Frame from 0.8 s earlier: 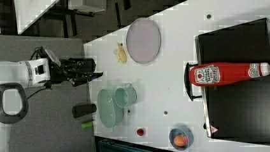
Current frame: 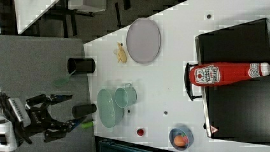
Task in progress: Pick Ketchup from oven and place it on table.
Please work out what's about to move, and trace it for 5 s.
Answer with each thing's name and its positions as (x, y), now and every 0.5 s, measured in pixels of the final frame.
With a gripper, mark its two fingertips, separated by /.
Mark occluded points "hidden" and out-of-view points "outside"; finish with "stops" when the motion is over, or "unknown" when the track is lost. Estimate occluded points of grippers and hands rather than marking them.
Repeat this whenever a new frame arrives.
red plush ketchup bottle: (226, 73) (226, 73) (226, 73) (226, 73) (228, 70) (230, 66) (224, 63) (195, 60) (161, 64) (127, 68) (139, 75)
black two-finger gripper: (72, 97)/(86, 117) (119, 86)/(130, 110) (166, 76)/(175, 103) (208, 67)/(215, 97) (208, 68)/(214, 93) (208, 67)/(215, 89) (202, 64)/(209, 88) (176, 64)/(183, 87) (151, 71)/(157, 87) (125, 78)/(130, 87) (139, 84)/(143, 91)

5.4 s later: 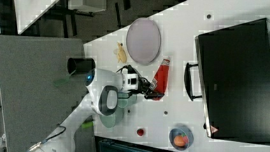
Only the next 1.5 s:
red plush ketchup bottle: (161, 80) (164, 81) (166, 81) (169, 81)
black two-finger gripper: (159, 88)/(164, 95) (131, 76)/(138, 86) (102, 65)/(112, 77) (73, 53)/(87, 68)

